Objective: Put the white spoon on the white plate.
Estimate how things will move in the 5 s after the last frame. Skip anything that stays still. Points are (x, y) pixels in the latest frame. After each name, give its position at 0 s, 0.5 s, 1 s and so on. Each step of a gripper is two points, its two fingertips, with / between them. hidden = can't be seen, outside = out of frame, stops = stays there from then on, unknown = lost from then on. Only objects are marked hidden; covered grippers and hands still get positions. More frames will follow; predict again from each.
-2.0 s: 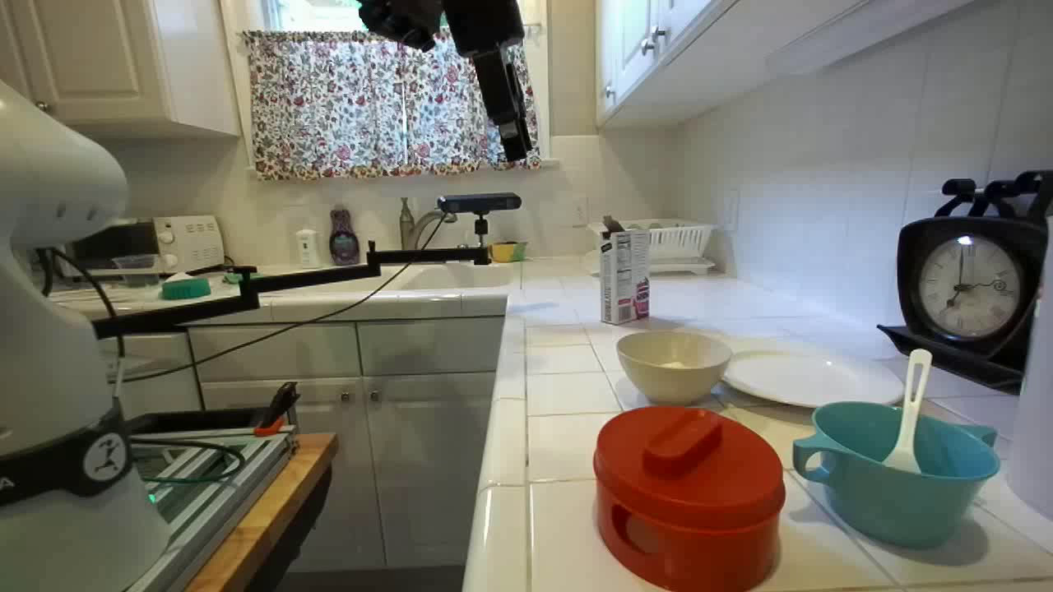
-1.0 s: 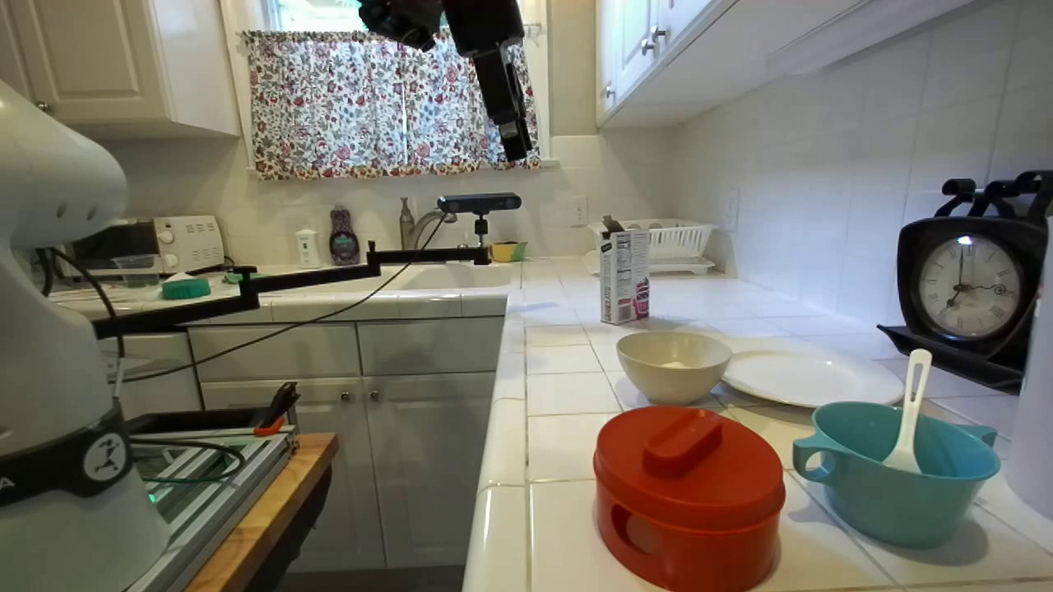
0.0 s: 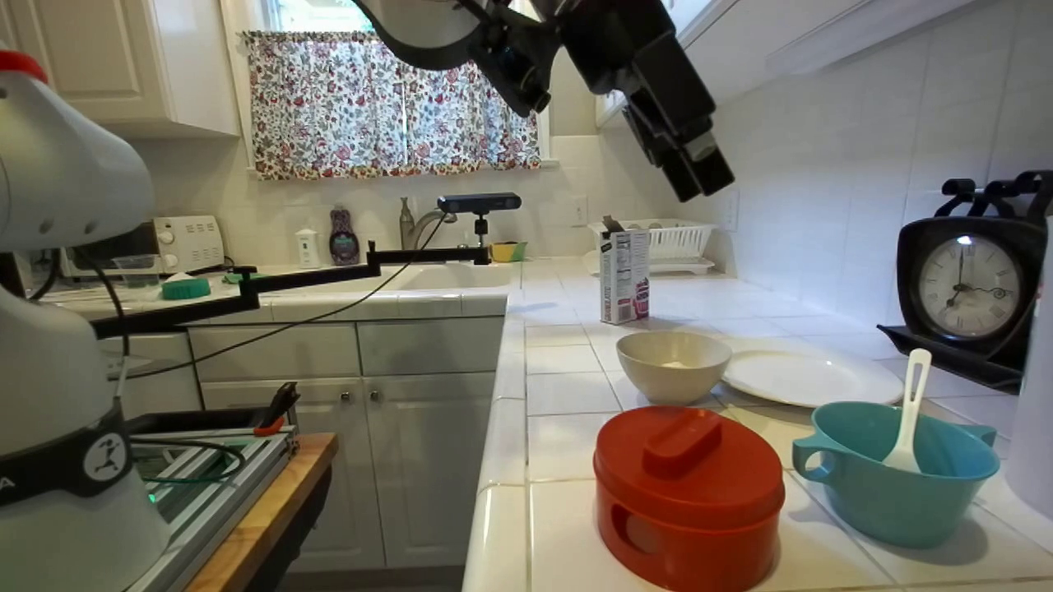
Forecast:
gripper: (725, 186)/(697, 197) (812, 179)/(763, 206) (816, 205)/(786, 216) (822, 257)/(805, 243) (827, 275)/(799, 265) (881, 269)/(830, 274) (910, 333)/(850, 331) (924, 372)/(863, 368) (948, 363)/(885, 365) (977, 360)/(908, 364) (991, 373)/(928, 374)

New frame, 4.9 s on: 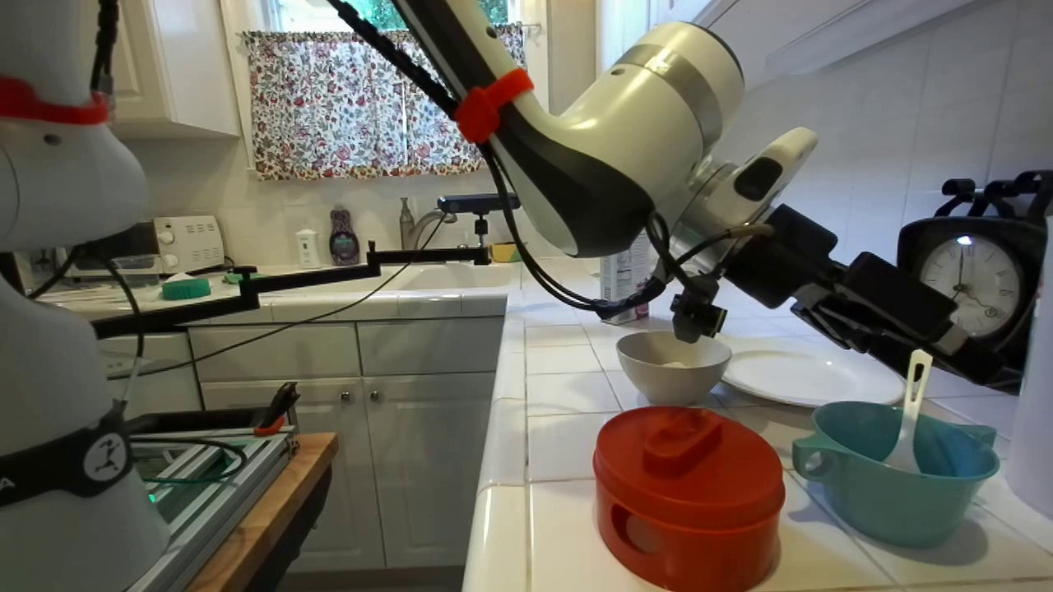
white plastic spoon: (907, 437) (921, 439) (933, 441) (933, 441) (933, 441) (933, 441) (933, 441) (936, 443) (942, 448) stops
gripper: (990, 371)/(924, 373) (987, 377)/(943, 377) (965, 378)/(961, 378) (964, 378)/(963, 378) (955, 358)/(955, 358) (962, 364)/(940, 364) (995, 360)/(934, 364) (1019, 380)/(965, 383) (1032, 392)/(978, 393) (1032, 393)/(1004, 394) (1033, 390)/(993, 390)

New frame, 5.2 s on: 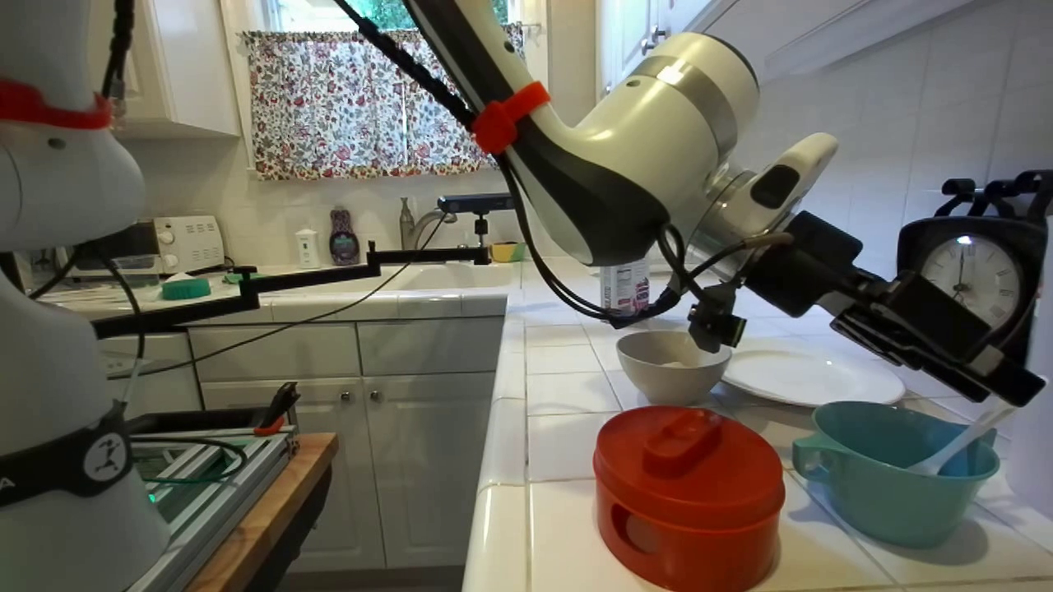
white plastic spoon: (948, 451) (948, 451) (935, 439) (934, 385) (920, 288) (833, 292) (814, 311) (810, 308) (807, 326) (805, 344) (808, 351)
gripper: (1030, 392)/(989, 391) (1050, 410)/(1008, 405) (1049, 408)/(1046, 408) outside (1048, 223)/(1046, 223) (922, 243)/(921, 243) (894, 270)/(893, 270) (885, 265)/(884, 265) (878, 303)/(877, 302) (874, 309)/(873, 309) (875, 319)/(873, 319)

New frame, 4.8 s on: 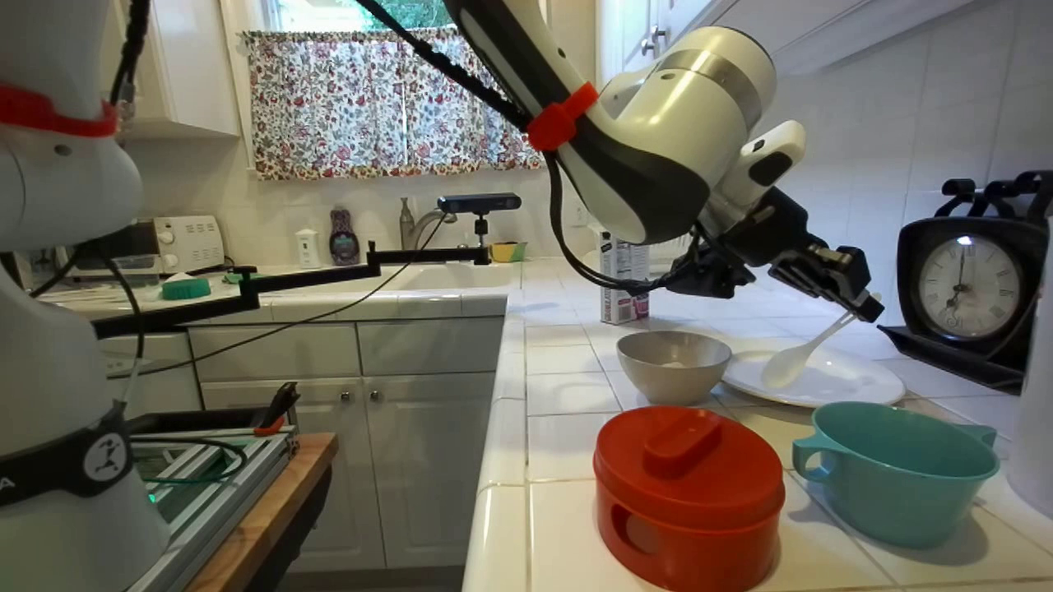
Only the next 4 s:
white plastic spoon: (806, 349) (814, 357) (852, 385) stops
gripper: (873, 315)/(871, 315) (879, 322)/(877, 322) (890, 321)/(861, 318) (885, 326)/(829, 311) (820, 359)/(774, 327) (814, 323)/(776, 288) (813, 290)/(777, 261) (805, 243)/(760, 221) (799, 244)/(754, 222)

